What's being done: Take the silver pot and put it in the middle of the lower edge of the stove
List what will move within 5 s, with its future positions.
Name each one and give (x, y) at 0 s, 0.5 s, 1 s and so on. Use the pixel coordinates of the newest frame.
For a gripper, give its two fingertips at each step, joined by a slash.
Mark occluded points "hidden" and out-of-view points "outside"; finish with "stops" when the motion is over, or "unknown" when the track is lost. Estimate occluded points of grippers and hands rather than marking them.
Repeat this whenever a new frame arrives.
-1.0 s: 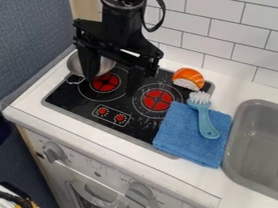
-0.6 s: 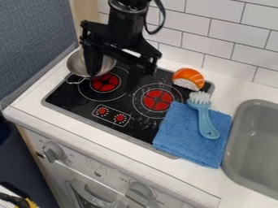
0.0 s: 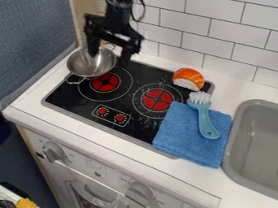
silver pot: (91, 63) (91, 63) (91, 63) (90, 64) (84, 65) (81, 61) (79, 65) (88, 85) (103, 103) (106, 117) (105, 120)
black robot gripper: (93, 56)/(122, 66) (103, 69)/(129, 80) (96, 68)/(120, 78) (94, 70)/(113, 78) (100, 72)/(106, 75) (99, 69)/(105, 72) (99, 73)/(106, 77) (110, 89)/(114, 88) (122, 99)/(126, 96) (123, 110)/(127, 105) (120, 113)/(128, 107)

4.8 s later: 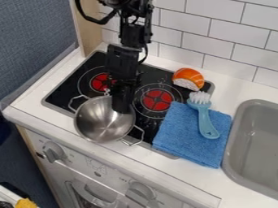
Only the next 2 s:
black robot gripper: (122, 113)/(126, 107) (117, 114)/(129, 105) (112, 106)/(130, 99) (105, 86)/(130, 83) (89, 71)/(124, 73)

